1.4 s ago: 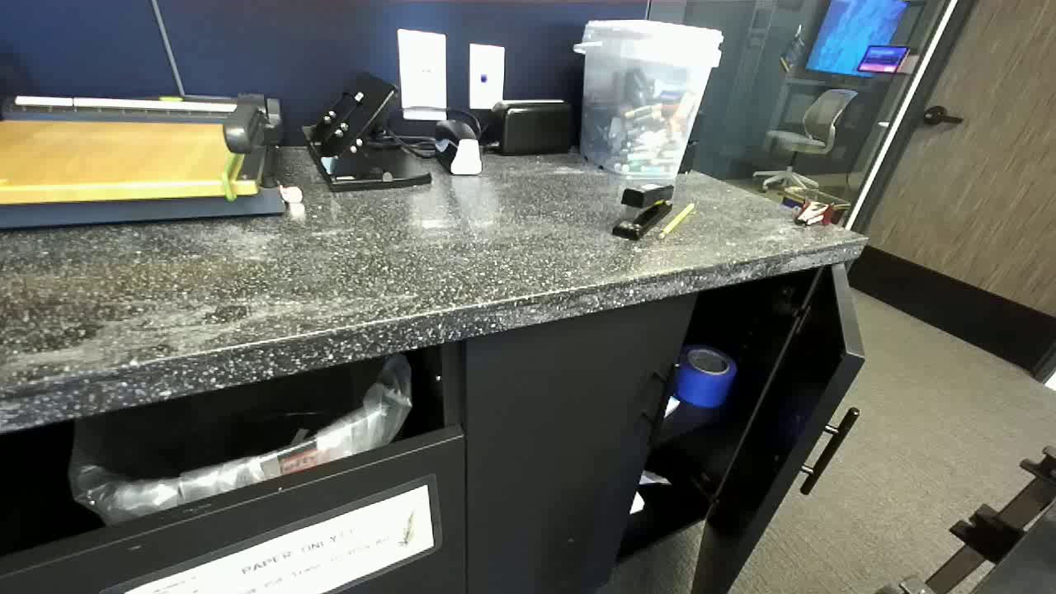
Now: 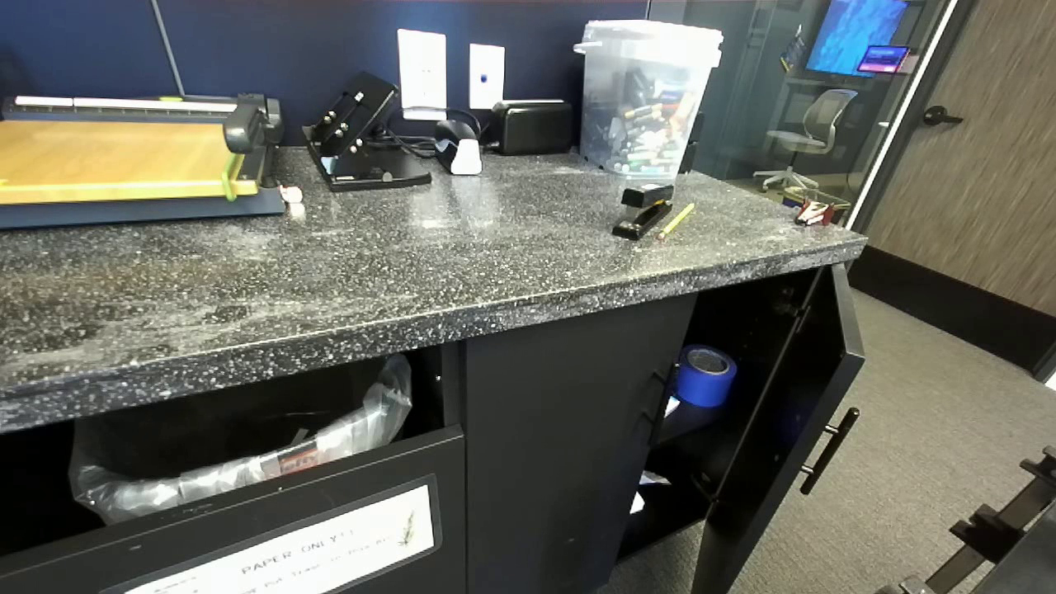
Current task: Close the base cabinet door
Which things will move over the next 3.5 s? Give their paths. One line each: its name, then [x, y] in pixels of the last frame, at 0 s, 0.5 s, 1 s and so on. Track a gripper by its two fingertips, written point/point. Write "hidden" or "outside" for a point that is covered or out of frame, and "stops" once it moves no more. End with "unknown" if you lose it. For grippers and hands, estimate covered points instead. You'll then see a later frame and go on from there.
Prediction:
black cabinet door: [784, 434] [784, 434] [784, 434] [786, 436] [788, 439] [764, 434] [734, 427] [711, 422]
black two-finger gripper: outside outside [884, 244]/[969, 229] [874, 300]/[944, 280] [861, 364]/[915, 339] [815, 377]/[865, 350] [763, 381]/[811, 353] [721, 384]/[769, 356]

